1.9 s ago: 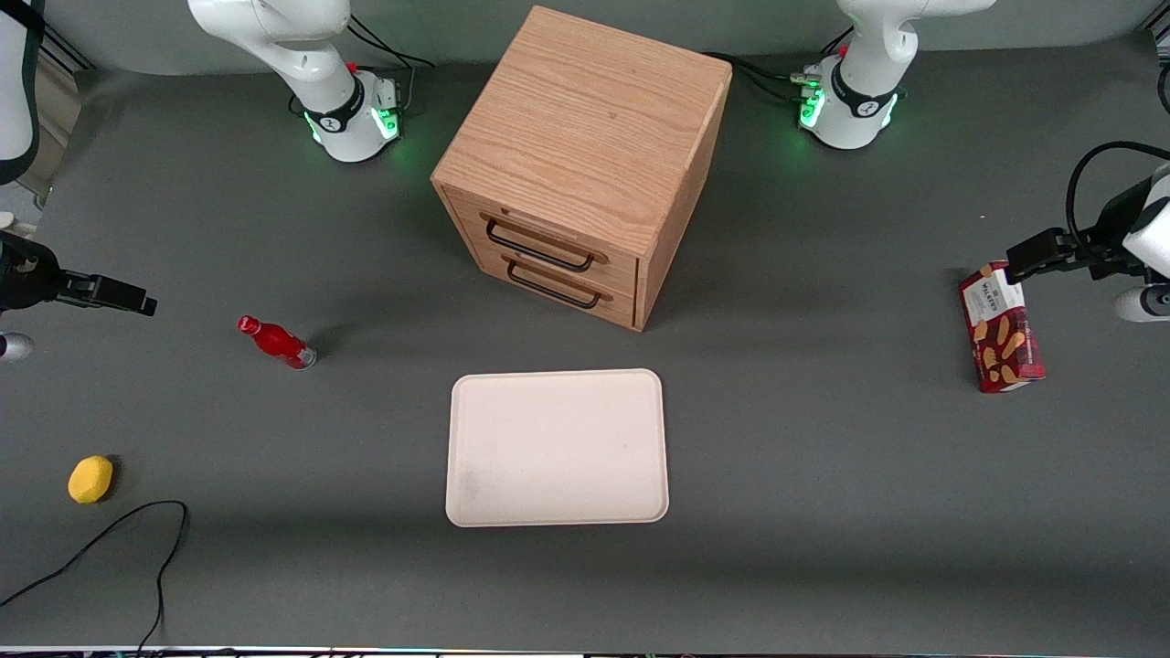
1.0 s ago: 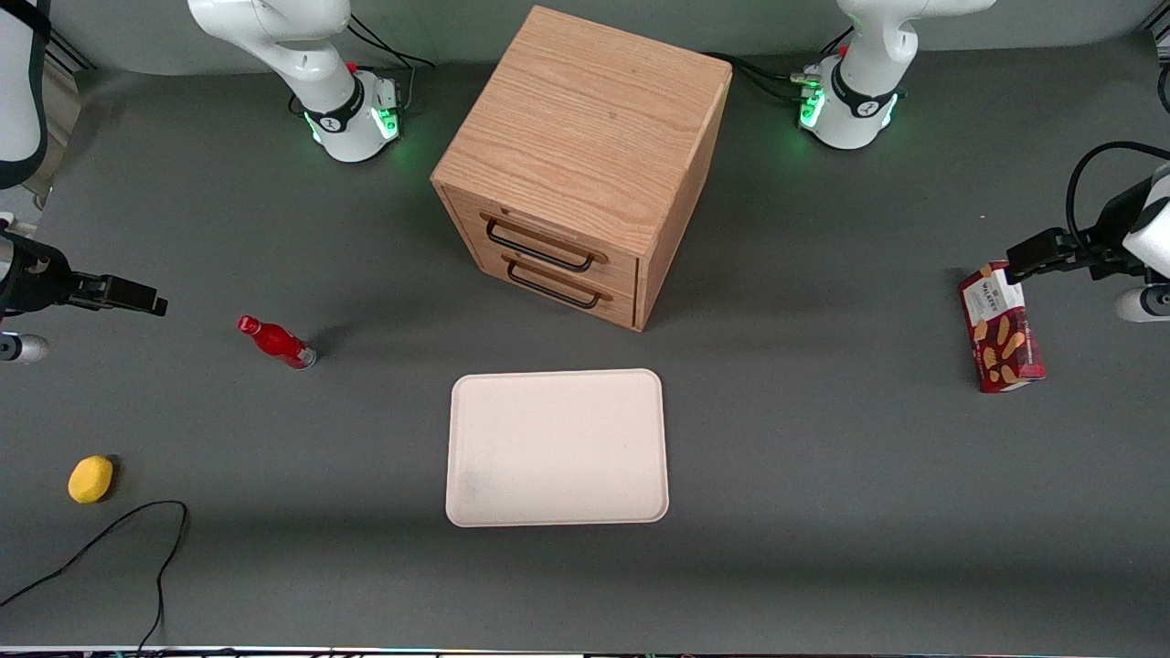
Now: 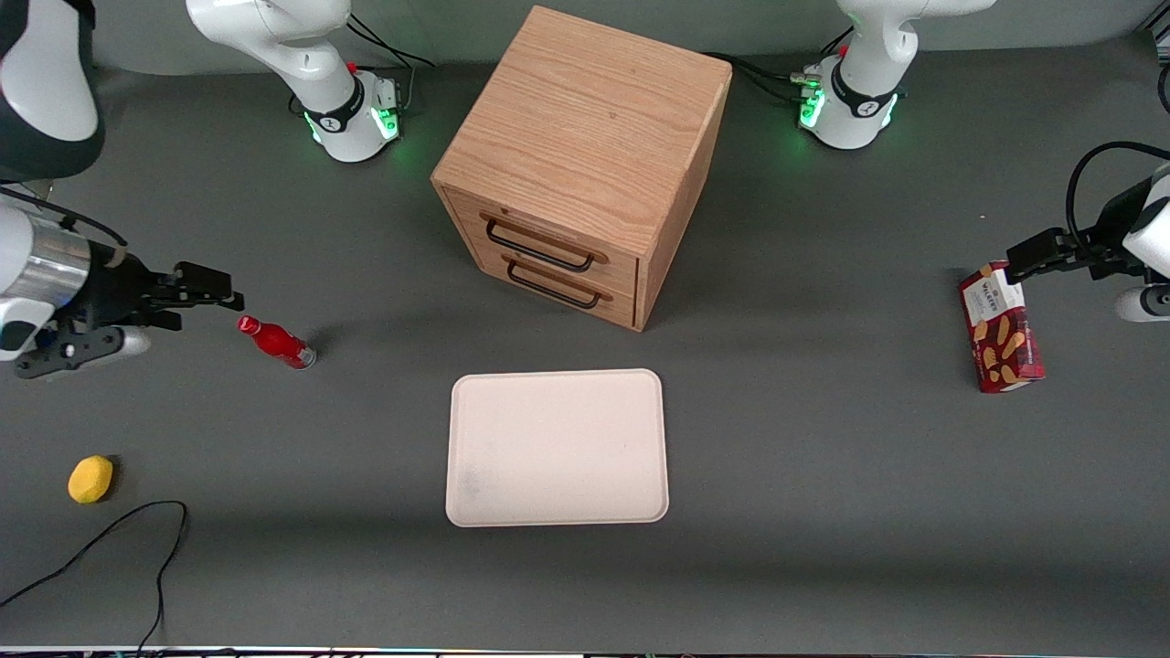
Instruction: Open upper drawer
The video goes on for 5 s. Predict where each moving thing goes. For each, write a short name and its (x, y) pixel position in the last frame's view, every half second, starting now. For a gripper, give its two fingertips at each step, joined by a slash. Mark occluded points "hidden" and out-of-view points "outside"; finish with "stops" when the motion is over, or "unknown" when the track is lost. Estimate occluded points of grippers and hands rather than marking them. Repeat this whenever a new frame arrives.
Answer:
gripper: (182, 323)/(239, 304) (287, 319)/(341, 283) (361, 319)/(400, 267) (390, 321)/(423, 267) (438, 298)/(463, 241) (468, 296)/(497, 245) (496, 292)/(526, 242) (507, 294)/(536, 245) (514, 296)/(543, 247) (520, 297)/(549, 249) (521, 302)/(550, 254)

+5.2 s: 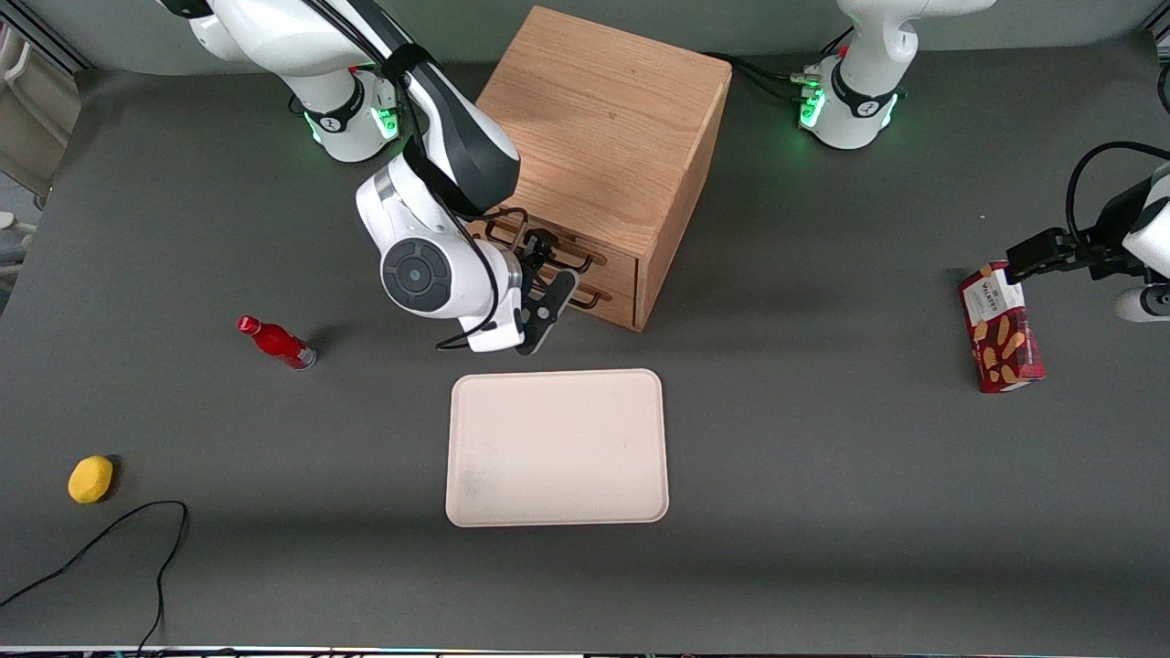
wooden upper drawer with black handle: (569, 179) (562, 194) (555, 209) (545, 231) (536, 246) (528, 260) (522, 273) (516, 284) (511, 294) (508, 302) (504, 308)
gripper: (521, 303)/(550, 255) (507, 320)/(538, 274) (491, 339)/(523, 293) (480, 365)/(513, 320) (465, 384)/(500, 340) (453, 401)/(487, 356) (443, 414)/(478, 369) (427, 427)/(463, 381) (421, 440)/(459, 394) (424, 454)/(463, 409) (419, 462)/(458, 417)

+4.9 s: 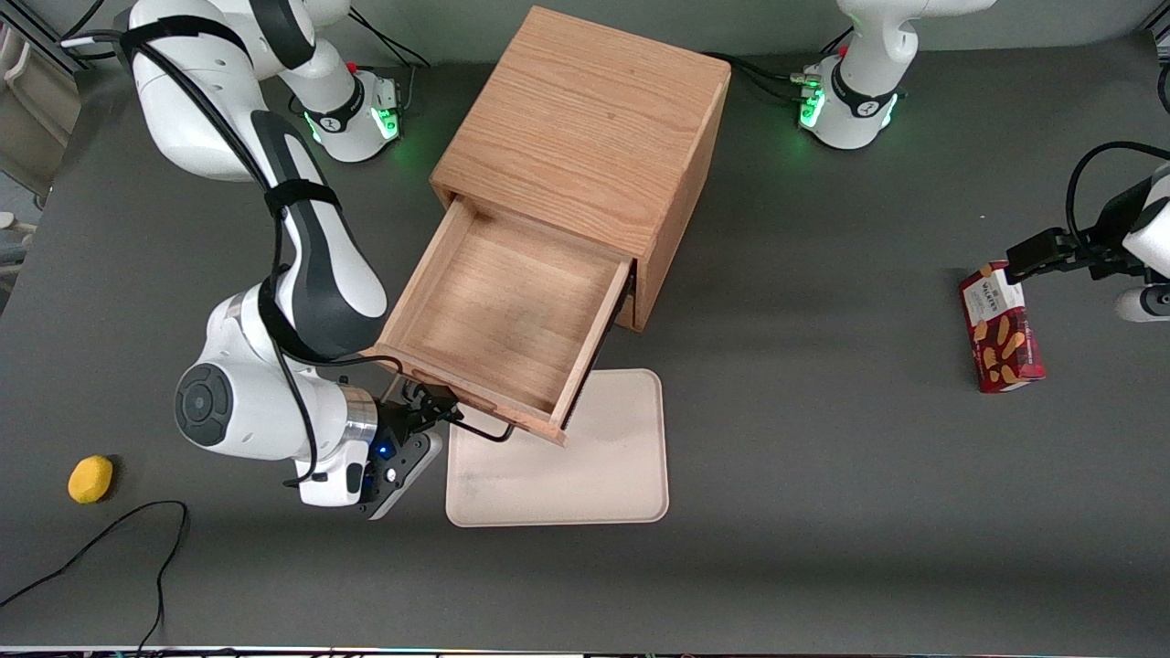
gripper: (420, 461)/(459, 417) (415, 464)/(454, 419) (413, 464)/(452, 419) (413, 464)/(452, 420) (414, 464)/(452, 420) (412, 463)/(450, 419) (404, 461)/(441, 417) (399, 461)/(437, 416) (399, 448)/(436, 403) (374, 437)/(412, 389) (301, 413)/(346, 366)

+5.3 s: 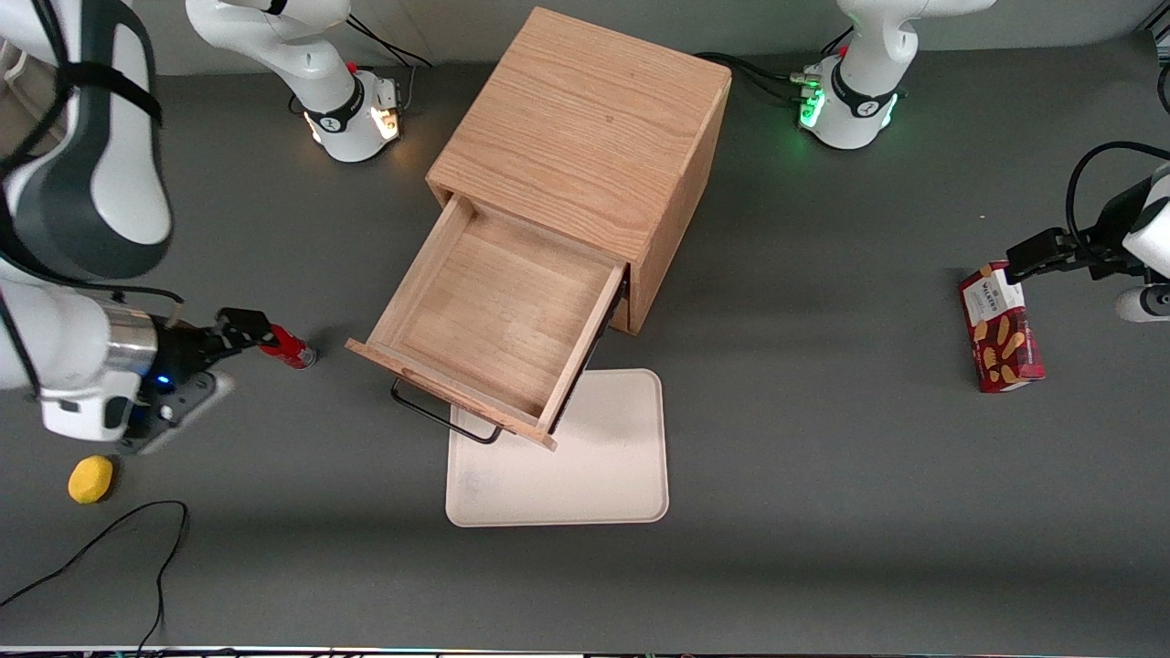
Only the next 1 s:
gripper: (222, 380)/(273, 341) (168, 315)/(226, 302) (152, 291)/(212, 290)

